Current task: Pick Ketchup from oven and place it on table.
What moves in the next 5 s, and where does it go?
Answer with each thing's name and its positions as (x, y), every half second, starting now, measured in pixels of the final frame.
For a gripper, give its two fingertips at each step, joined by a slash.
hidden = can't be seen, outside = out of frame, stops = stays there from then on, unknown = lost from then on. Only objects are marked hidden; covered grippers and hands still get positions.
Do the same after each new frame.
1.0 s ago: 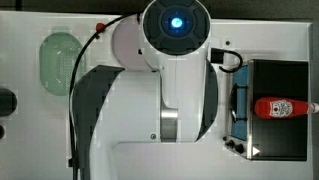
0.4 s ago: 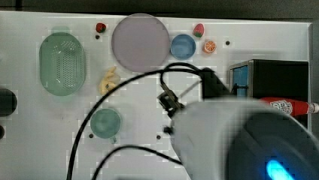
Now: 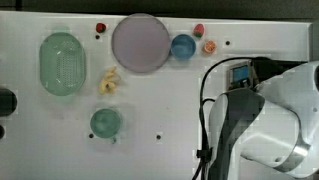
red ketchup bottle: hidden (285, 108) (283, 107) (282, 106) (280, 105) (255, 86) hidden hidden hidden hidden hidden
gripper: (245, 127)/(234, 98) (317, 133)/(317, 101) (280, 119)/(280, 93) (284, 117)/(285, 94) (285, 117)/(285, 98) (265, 98)/(260, 75) (185, 71)/(172, 50) (169, 101)/(157, 88) (176, 107)/(167, 95) (184, 106)/(172, 90) (179, 77)/(163, 56)

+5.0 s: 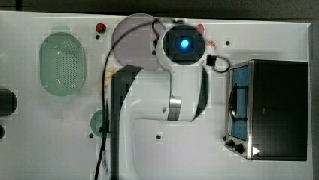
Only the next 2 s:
gripper: (180, 74)/(163, 52) (195, 72)/(174, 39) (188, 86)/(167, 59) stops

